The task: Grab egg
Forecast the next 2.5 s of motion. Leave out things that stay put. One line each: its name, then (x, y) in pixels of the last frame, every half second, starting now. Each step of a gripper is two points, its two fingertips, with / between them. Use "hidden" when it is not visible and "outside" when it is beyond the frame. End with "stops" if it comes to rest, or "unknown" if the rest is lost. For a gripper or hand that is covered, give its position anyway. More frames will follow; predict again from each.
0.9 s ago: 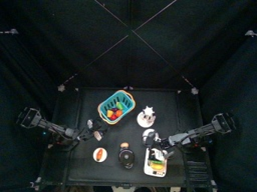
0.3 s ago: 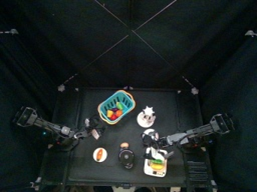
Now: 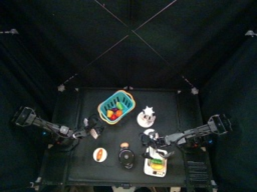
robot's right gripper: (141, 156)/(141, 147) (140, 155)/(140, 146) (139, 155)/(140, 146) (132, 155)/(132, 146) (124, 144)/(126, 135) (124, 145)/(125, 137)

